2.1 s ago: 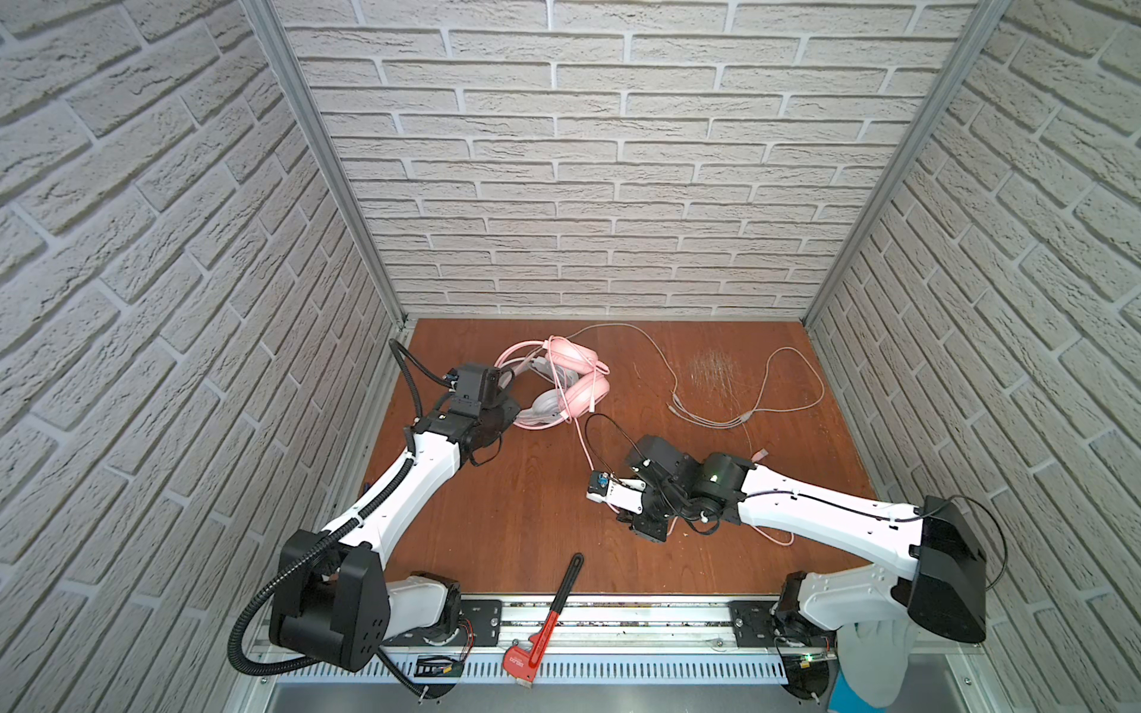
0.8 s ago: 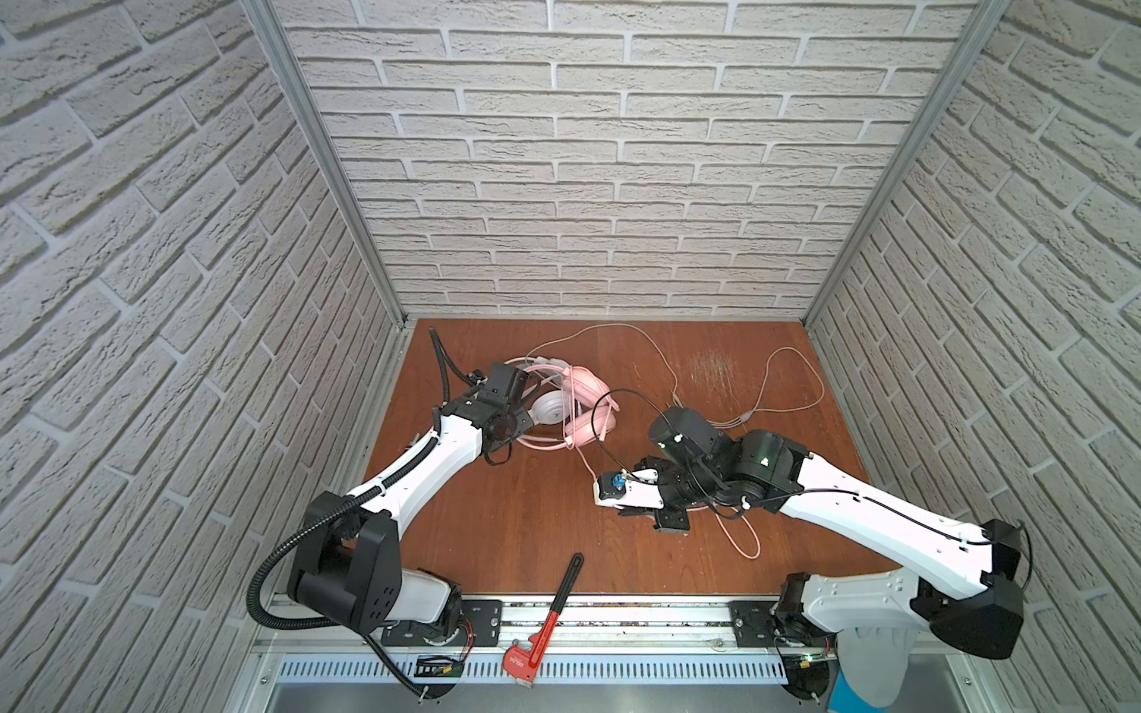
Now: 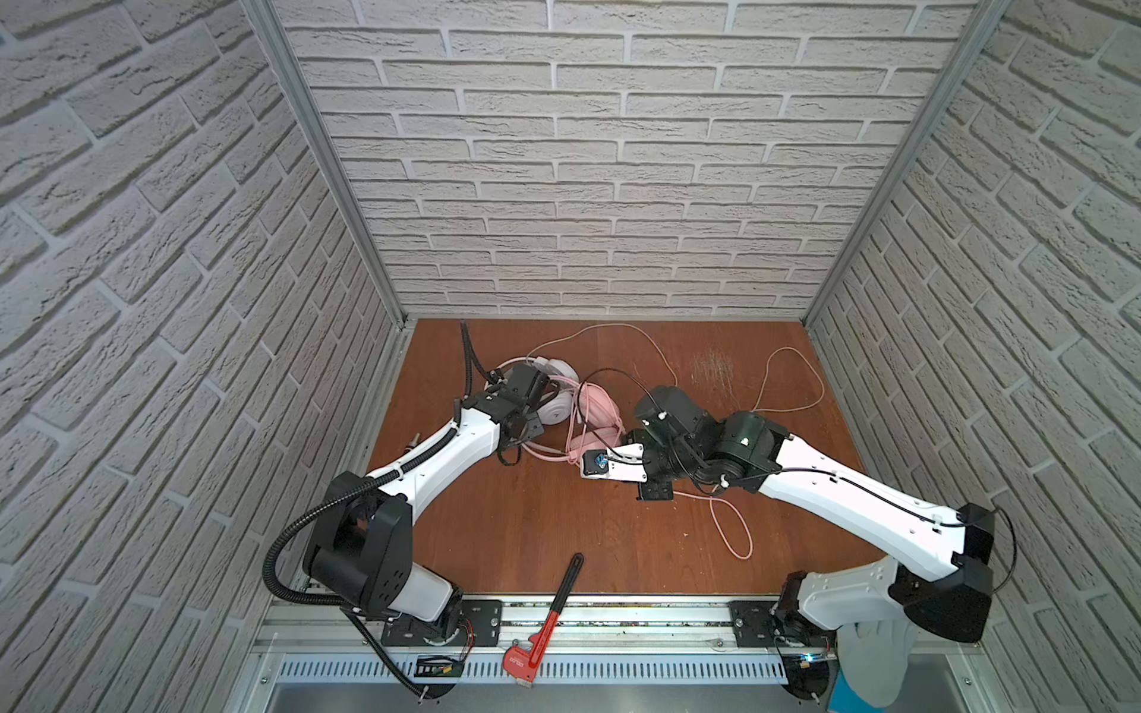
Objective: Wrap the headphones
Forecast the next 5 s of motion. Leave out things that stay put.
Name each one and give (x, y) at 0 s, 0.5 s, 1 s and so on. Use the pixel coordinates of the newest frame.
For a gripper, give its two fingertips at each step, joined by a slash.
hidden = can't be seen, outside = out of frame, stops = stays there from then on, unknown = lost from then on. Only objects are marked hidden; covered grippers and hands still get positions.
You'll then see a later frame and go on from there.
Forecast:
pink headphones: (576, 422) (585, 431) (595, 445) (600, 450) (604, 450) (608, 451) (612, 453) (613, 449) (610, 438) (603, 425) (594, 410)
robot's left gripper: (516, 429)/(517, 429) (523, 430)/(525, 430) (534, 434)/(536, 434) (543, 434)/(545, 434) (545, 435)/(547, 435) (550, 436)/(552, 435) (556, 440)/(557, 440) (558, 438)/(559, 438) (554, 430)/(556, 429) (548, 421)/(549, 420) (541, 418)/(542, 417)
robot's right gripper: (612, 474)/(612, 473) (604, 443)/(604, 441) (605, 419)/(605, 418) (613, 405)/(614, 402) (621, 402)/(622, 398) (630, 398)/(633, 394) (642, 414)/(648, 410) (644, 431)/(650, 428) (650, 444)/(656, 442) stops

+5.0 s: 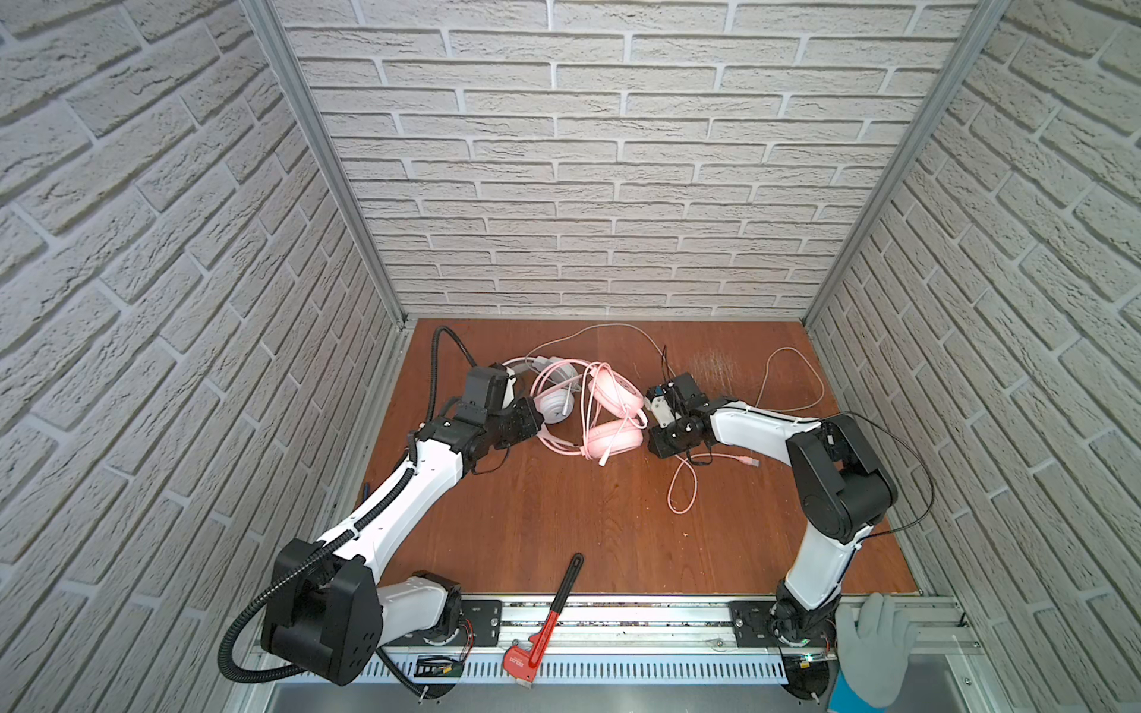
pink headphones: (594, 410) (584, 399) (575, 393) (566, 391) (557, 388) (554, 387) (553, 389) (558, 396) (574, 411) (583, 422) (593, 432)
robot's left gripper: (541, 418)/(542, 417) (531, 413)/(532, 412) (524, 412)/(525, 411) (517, 416)/(517, 415) (512, 417)/(513, 416) (507, 418)/(508, 417) (506, 421)/(507, 420) (509, 425)/(510, 424) (517, 432)/(518, 431) (525, 434)/(527, 433) (541, 431)/(543, 431)
robot's right gripper: (650, 448)/(659, 445) (653, 455)/(662, 452) (656, 457)/(662, 456) (662, 467)/(663, 466) (658, 467)/(659, 466) (649, 480)/(650, 479) (636, 491)/(636, 489) (618, 503)/(618, 501) (613, 492)/(613, 490) (612, 475)/(612, 473) (619, 454)/(619, 453)

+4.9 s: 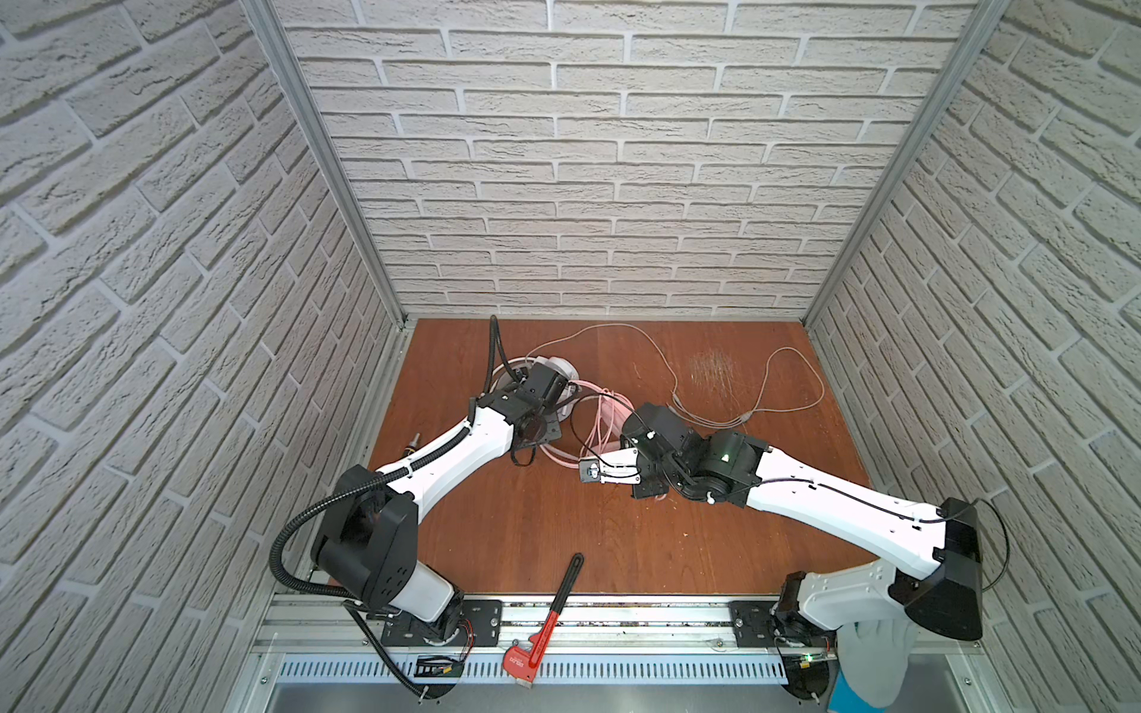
pink headphones: (590, 430) (603, 444) (613, 453) (617, 460) (618, 462) (621, 462) (622, 462) (622, 462) (619, 456) (621, 449) (623, 443)
robot's left gripper: (538, 430)/(539, 429) (548, 438)/(550, 437) (557, 437)/(559, 437) (561, 439)/(563, 439) (562, 440)/(564, 440) (566, 440)/(568, 440) (567, 439)/(569, 439) (567, 441)/(569, 441) (563, 439)/(564, 438) stops
robot's right gripper: (617, 459)/(616, 457) (627, 436)/(627, 435) (633, 422)/(633, 421) (635, 414)/(635, 410) (650, 404)/(652, 399) (656, 406)/(660, 401) (652, 412)/(657, 409) (654, 433)/(659, 430) (663, 458)/(669, 456) (667, 481)/(673, 480) (667, 490)/(675, 489)

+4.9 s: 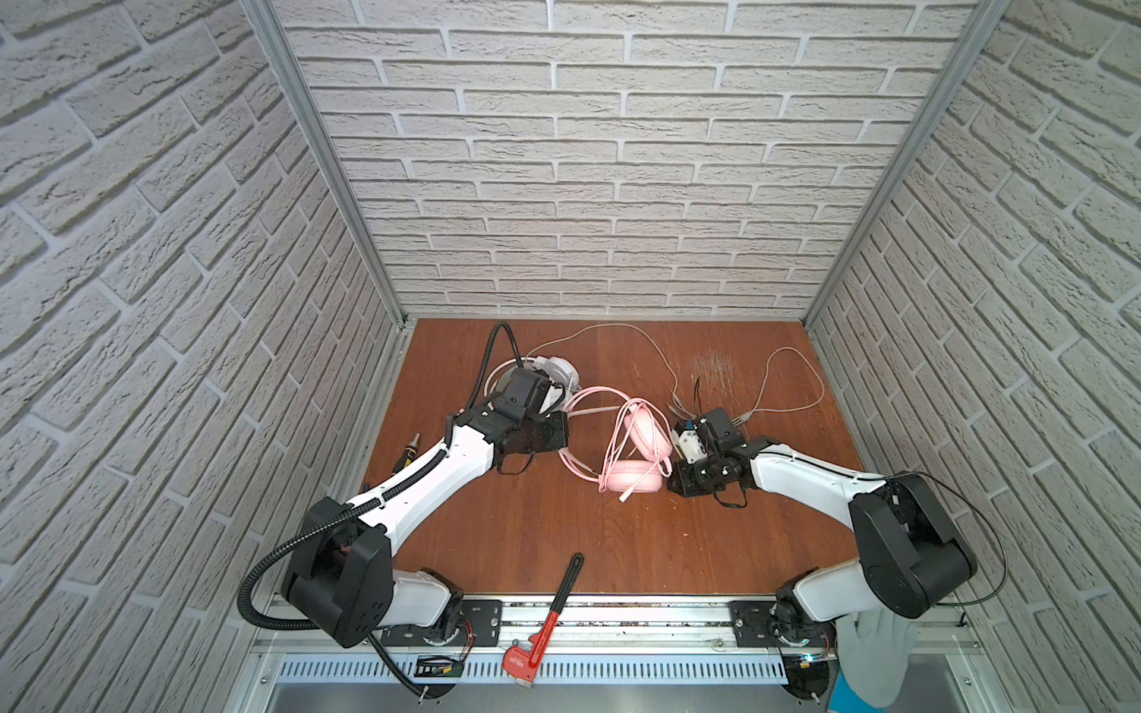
robot's right gripper: (668, 487)/(675, 486) (658, 500)/(663, 499) (649, 511)/(650, 511) (664, 505)/(667, 505) (665, 507)/(671, 506) (663, 513)/(677, 510) (663, 521)/(679, 519) (655, 517)/(672, 515) (662, 515)/(671, 514) (665, 518)/(671, 517) (674, 527)/(679, 525)

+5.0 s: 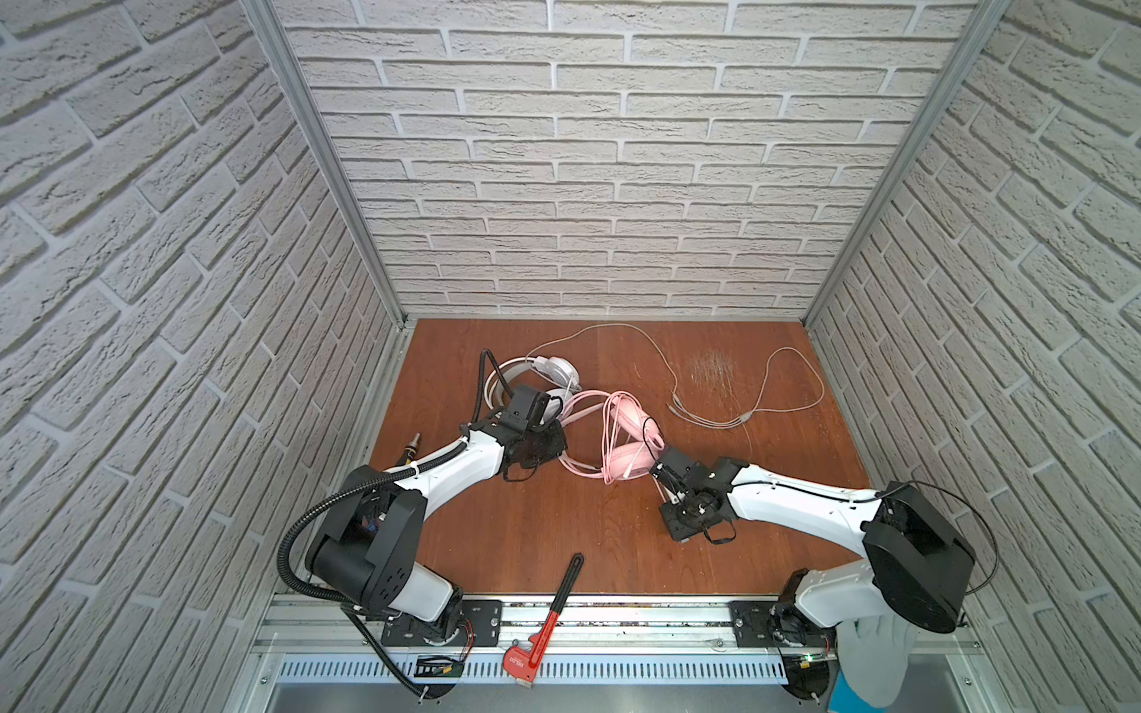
pink headphones: (615, 437) (611, 428) (608, 422) (618, 419) (627, 421) (634, 432) (639, 442) (641, 450) (642, 458) (644, 466) (644, 468)
robot's left gripper: (562, 446)/(563, 445) (561, 445)/(562, 444) (560, 445)/(561, 444) (561, 441)/(561, 439) (569, 440)/(570, 439) (574, 447)/(576, 446) (584, 448)/(586, 448) (589, 452)/(590, 451) stops
robot's right gripper: (674, 527)/(679, 525) (674, 520)/(679, 518) (671, 519)/(675, 515) (651, 512)/(654, 507) (644, 507)/(646, 501) (641, 502)/(642, 496) (636, 496)/(636, 489) (624, 481)/(623, 475) (617, 469)/(616, 463) (616, 461)/(616, 455) (623, 474)/(622, 468)

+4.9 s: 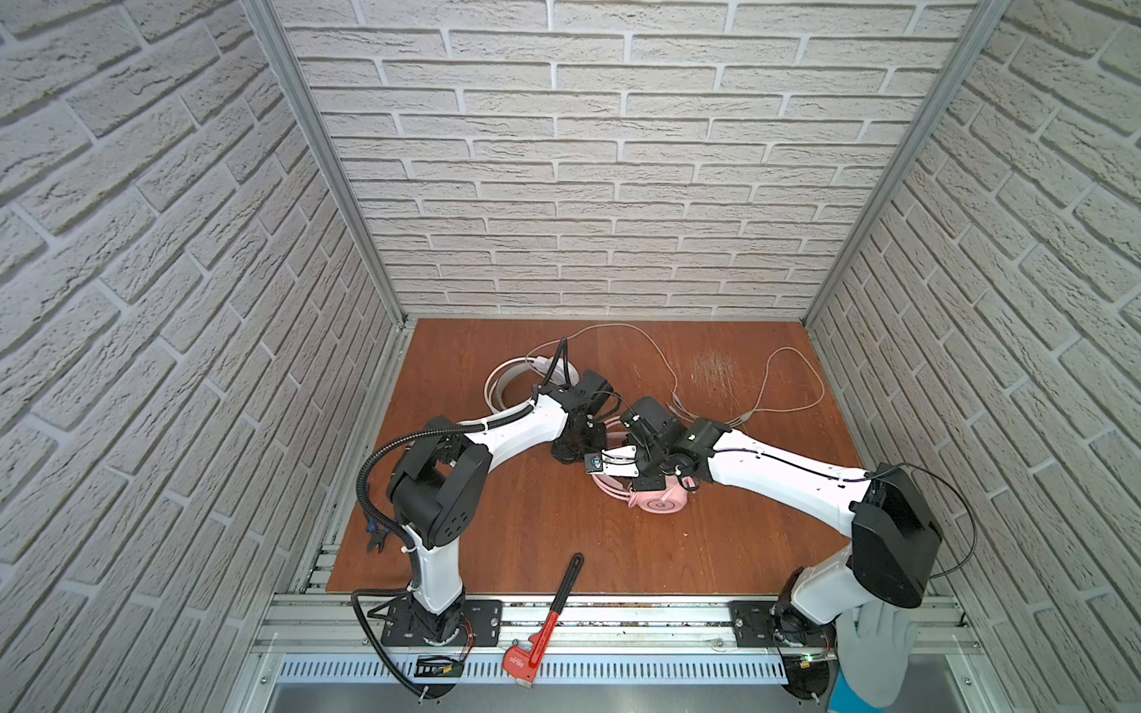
robot's right gripper: (623, 471)/(622, 465) (628, 481)/(626, 475) (634, 483)/(632, 478) (646, 477)/(644, 472) (647, 480)/(645, 474) (644, 476)/(642, 471) (635, 472)/(633, 467) (630, 474)/(628, 469) (632, 477)/(629, 466) (632, 486)/(624, 442) (638, 483)/(632, 435)

